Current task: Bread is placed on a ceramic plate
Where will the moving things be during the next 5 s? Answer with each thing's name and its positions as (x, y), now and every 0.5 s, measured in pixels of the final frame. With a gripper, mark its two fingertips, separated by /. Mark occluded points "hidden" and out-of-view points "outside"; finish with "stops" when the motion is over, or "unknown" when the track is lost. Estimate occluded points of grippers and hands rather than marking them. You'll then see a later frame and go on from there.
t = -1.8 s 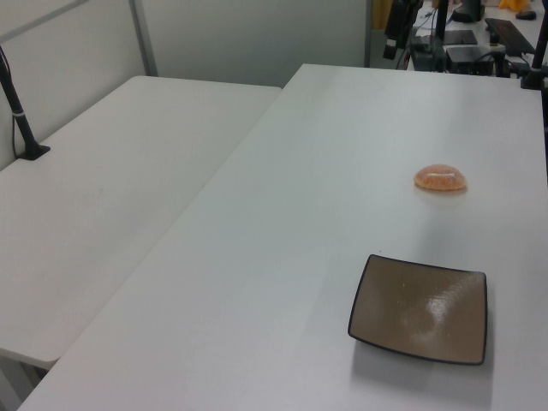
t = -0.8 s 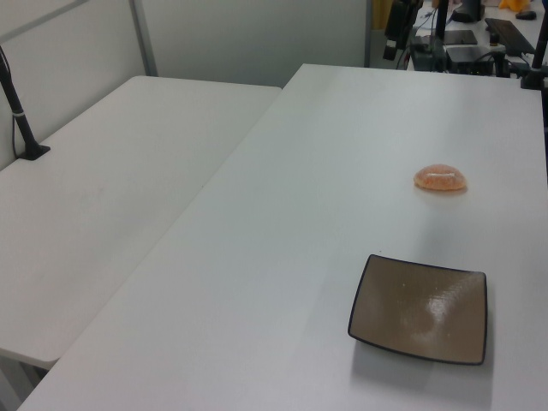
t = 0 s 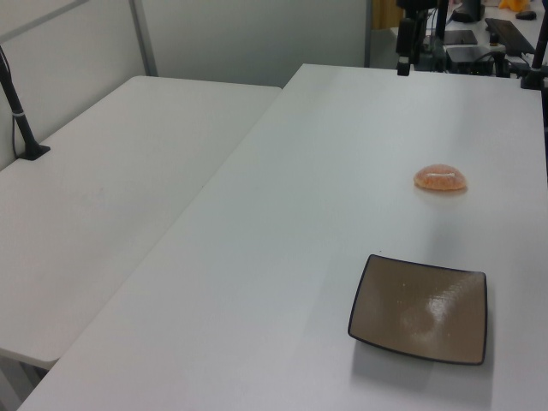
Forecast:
oval bread roll: (440, 178) (440, 178) (440, 178) (440, 178) (440, 178) (440, 178) (440, 179) (441, 178) (444, 167) (443, 129) (433, 121)
gripper: (412, 65)/(403, 76) (424, 71)/(420, 83) (451, 86)/(452, 101) (458, 121)/(461, 140) (457, 145)/(459, 165) (448, 160)/(448, 180) (441, 170)/(441, 191) (440, 178)/(440, 192) (444, 173)/(444, 179) (442, 135)/(442, 141) (429, 119)/(430, 125)

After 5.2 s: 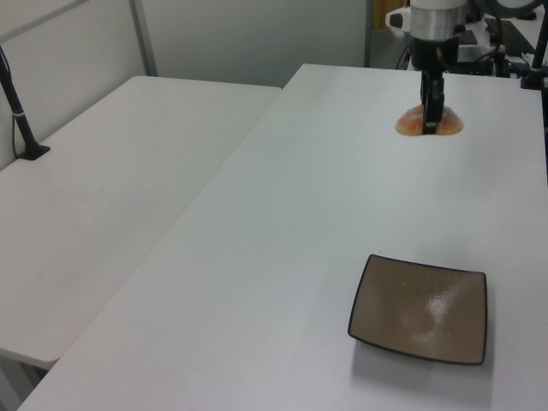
oval bread roll: (429, 122) (444, 168) (441, 228) (435, 274) (430, 298) (428, 307) (427, 311) stops
gripper: (428, 129)/(429, 136) (443, 173)/(446, 182) (441, 236)/(443, 247) (431, 276)/(432, 287) (430, 303)/(431, 315) (424, 310)/(426, 327) (424, 300)/(428, 334) (415, 277)/(417, 310) (420, 212)/(418, 243) (414, 122)/(400, 144) (409, 96)/(392, 114)

